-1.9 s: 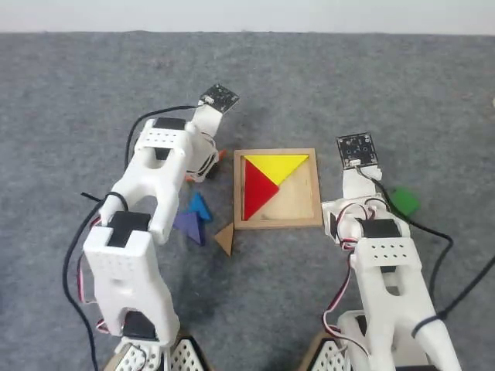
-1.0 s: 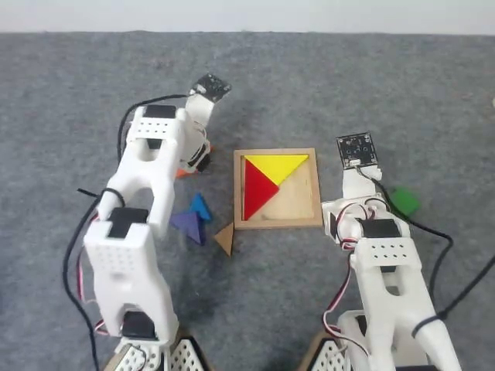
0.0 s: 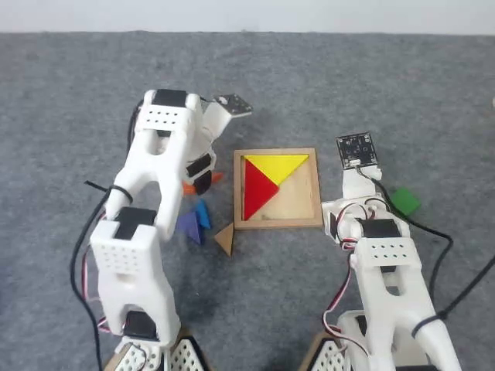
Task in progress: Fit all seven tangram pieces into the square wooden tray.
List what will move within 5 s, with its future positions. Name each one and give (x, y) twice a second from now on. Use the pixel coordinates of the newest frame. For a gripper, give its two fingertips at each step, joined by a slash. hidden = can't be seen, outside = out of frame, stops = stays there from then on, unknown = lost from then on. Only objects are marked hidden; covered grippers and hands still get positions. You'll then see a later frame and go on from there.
orange parallelogram: (200, 182) (195, 191) (191, 189) (183, 184) (179, 179) (178, 180) (185, 173) (195, 168) (190, 165) (186, 164) (177, 164)
left gripper: (201, 192)/(190, 173) (202, 192)/(190, 174) (198, 197)/(184, 178) (193, 172)/(178, 155) (183, 179)/(169, 162) (184, 189)/(170, 172) (197, 178)/(178, 163) (208, 170)/(187, 160) (202, 159)/(182, 149) (197, 172)/(178, 162) (183, 164)/(165, 154)

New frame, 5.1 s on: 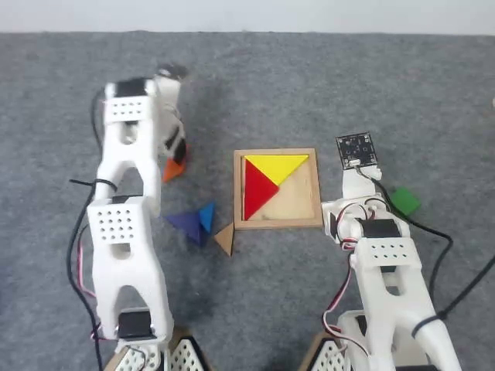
orange parallelogram: (175, 164) (171, 165) (175, 163) (179, 160) (231, 167) (292, 178) (292, 188) (292, 187) hidden hidden hidden
left gripper: (179, 161)/(162, 151) (179, 164)/(161, 153) (184, 164)/(165, 153) (189, 165)/(170, 154) (243, 173)/(223, 161) (305, 183)/(285, 169) (315, 184)/(287, 169) (252, 118)/(226, 111) (177, 131)/(149, 133) (152, 169)/(125, 175) (153, 180)/(128, 185)
right gripper: (337, 227)/(360, 224) (337, 227)/(360, 224) (341, 227)/(364, 224) (344, 226)/(367, 224) (363, 228)/(386, 229) (384, 230)/(407, 235) (384, 230)/(407, 235) (364, 230)/(387, 231) (312, 212)/(333, 207) (287, 196)/(306, 189) (289, 190)/(307, 184)

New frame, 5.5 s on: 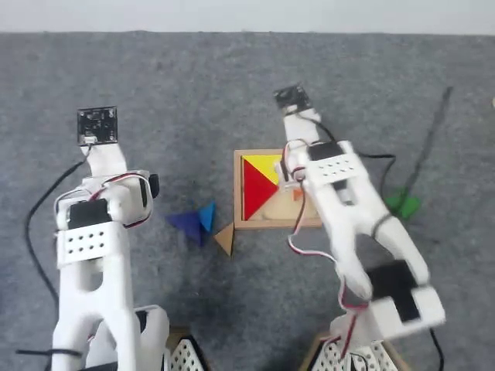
small brown triangle: (226, 238) (226, 238) (226, 238) (226, 238) (226, 238) (226, 238) (226, 238) hidden hidden (206, 247) (206, 247)
left gripper: (155, 192)/(130, 196) (162, 197)/(137, 199) (170, 202)/(143, 202) (176, 206)/(148, 204) (177, 206)/(149, 205) (181, 211)/(153, 208) (185, 215)/(157, 212) (217, 243)/(191, 233) (232, 250)/(207, 236) (226, 243)/(203, 231) (218, 245)/(196, 233)
right gripper: (291, 184)/(309, 179) (327, 193)/(347, 187) (363, 202)/(385, 195) (391, 209)/(415, 200) (386, 207)/(408, 195) (359, 198)/(382, 189) (332, 189)/(356, 183) (345, 200)/(370, 197) (350, 209)/(375, 206) stops

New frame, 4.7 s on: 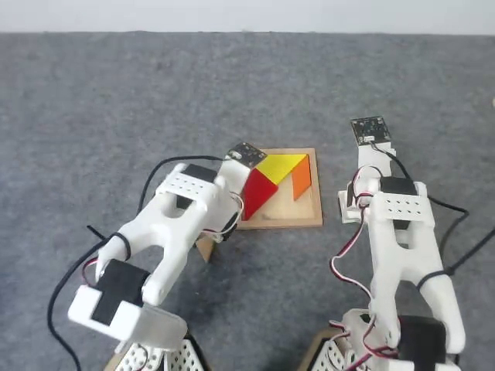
small brown triangle: (206, 247) (206, 247) (207, 248) (207, 250) hidden hidden (287, 185) stops
left gripper: (220, 240)/(199, 229) (217, 249)/(194, 236) (216, 254)/(196, 242) (217, 251)/(199, 240) (225, 220)/(208, 209) (269, 203)/(252, 191) (297, 191)/(280, 179) (295, 184)/(277, 173) (290, 182)/(272, 172) (255, 184)/(236, 177) (200, 185)/(179, 182)
right gripper: (350, 209)/(375, 206) (350, 209)/(375, 206) (350, 209)/(375, 206) (350, 209)/(375, 206) (352, 209)/(376, 207) (358, 209)/(383, 208) (362, 209)/(387, 209) (360, 209)/(384, 208) (358, 209)/(383, 208) (339, 208)/(363, 206) (307, 207)/(331, 202)

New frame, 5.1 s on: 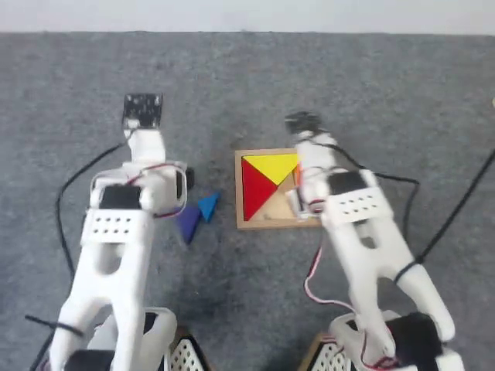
purple triangle: (186, 221) (186, 221) (186, 221) (186, 221) (186, 221) (186, 221) (186, 221) (186, 221) (187, 223) (183, 223) (174, 211)
left gripper: (189, 185)/(168, 183) (188, 193)/(166, 192) (188, 193)/(166, 192) (188, 193)/(166, 192) (188, 193)/(166, 192) (188, 193)/(166, 192) (193, 194)/(170, 190) (202, 202)/(180, 193) (201, 223)/(180, 209) (192, 233)/(172, 220) (185, 215)/(164, 206)
right gripper: (301, 207)/(325, 201) (274, 215)/(292, 199) (269, 215)/(287, 198) (268, 209)/(287, 191) (269, 207)/(288, 190) (289, 212)/(309, 198) (313, 220)/(336, 211) (330, 222)/(353, 215) (339, 216)/(363, 213) stops

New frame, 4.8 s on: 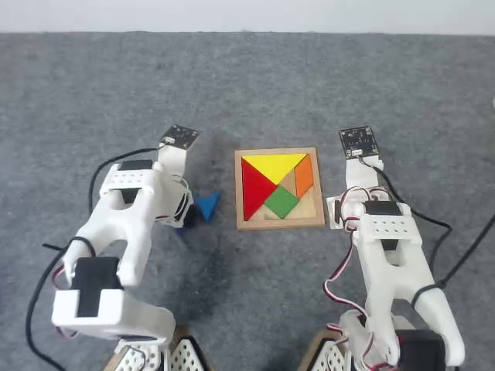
purple triangle: (178, 218) (167, 201) (161, 190) (163, 188) (163, 187) (163, 185) (162, 184) (162, 185) (161, 186) (163, 182) (165, 179)
left gripper: (189, 224)/(169, 215) (179, 200)/(157, 192) (174, 190)/(152, 181) (175, 191)/(152, 182) (176, 184)/(151, 179) (182, 182)/(153, 178) (181, 184)/(151, 179) (181, 189)/(151, 182) (182, 193)/(151, 185) (180, 189)/(152, 183) (178, 185)/(153, 181)

